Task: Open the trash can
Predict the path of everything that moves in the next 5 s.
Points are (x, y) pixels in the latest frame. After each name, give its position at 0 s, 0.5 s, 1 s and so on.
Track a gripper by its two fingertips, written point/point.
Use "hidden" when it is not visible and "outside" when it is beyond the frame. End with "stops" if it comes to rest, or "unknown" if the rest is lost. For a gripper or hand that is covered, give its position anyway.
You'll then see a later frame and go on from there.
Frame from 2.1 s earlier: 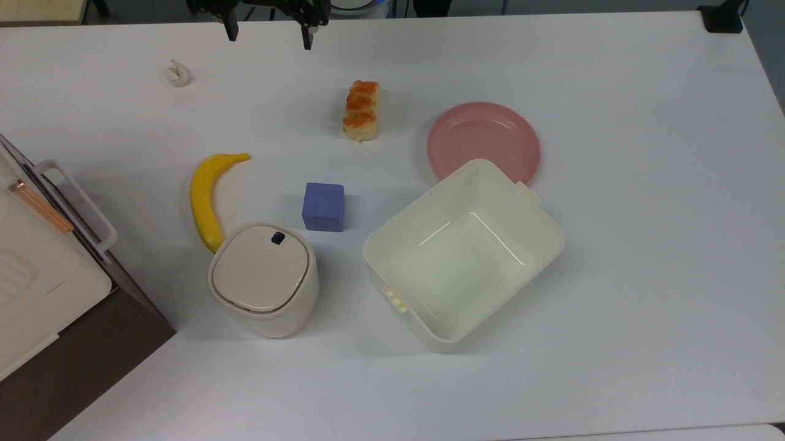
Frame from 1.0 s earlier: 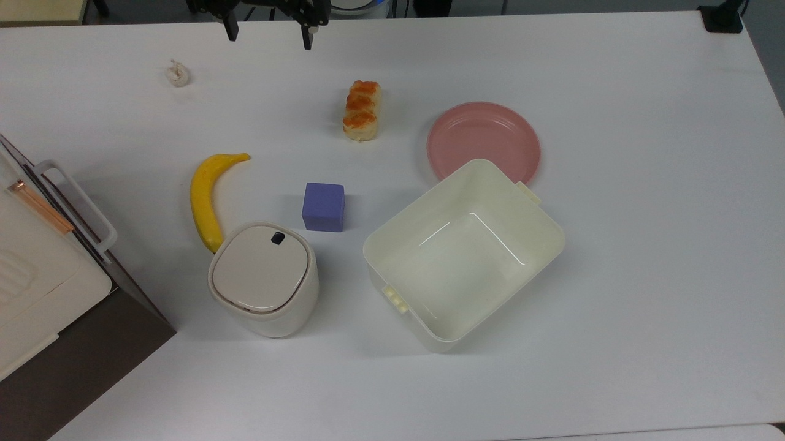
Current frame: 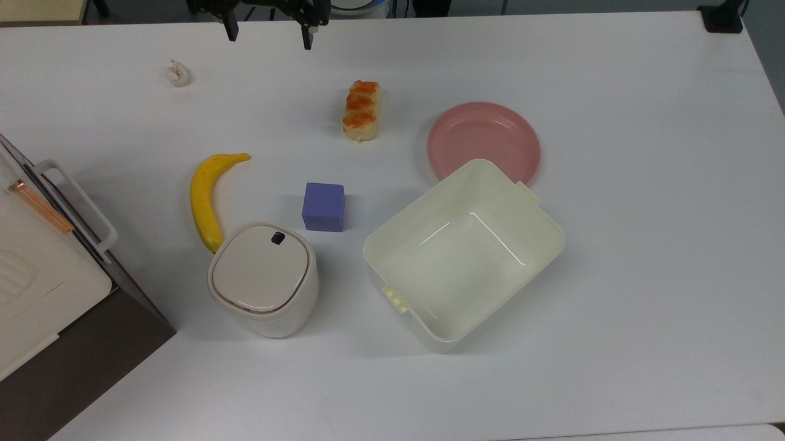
gripper: (238, 38)/(306, 46) (238, 38)/(306, 46) (240, 42)/(308, 49) (246, 46)/(313, 52) (250, 68)/(308, 74) (284, 145)/(285, 145) (276, 177)/(277, 178) (250, 225)/(250, 225) (263, 232)/(263, 232) (276, 233)/(277, 234) (269, 233)/(270, 233)

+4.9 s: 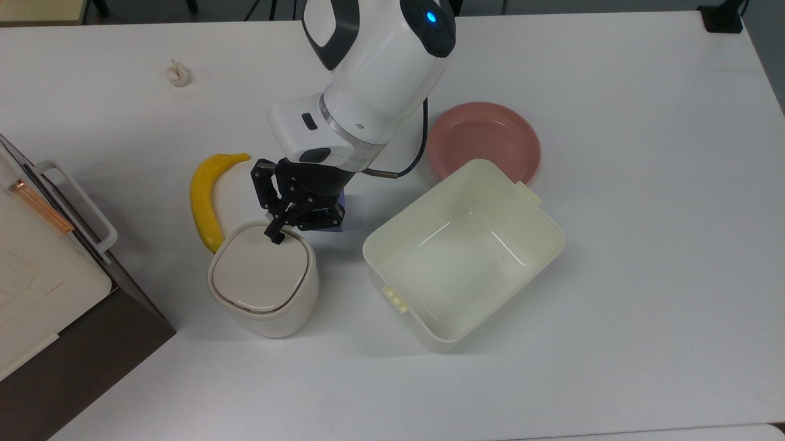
white trash can lid: (260, 268) (260, 268) (260, 268) (260, 268) (260, 268) (260, 268) (260, 268) (260, 268) (258, 267) (235, 281) (235, 281)
gripper: (271, 233)/(272, 233) (263, 237)/(263, 237) (263, 239)/(263, 239) (262, 239)/(263, 239) (261, 237)/(262, 238) (261, 237)/(262, 237) (270, 238)/(271, 238) (273, 239)/(273, 240) (265, 239)/(266, 239) (218, 201)/(219, 201) (217, 178)/(218, 178)

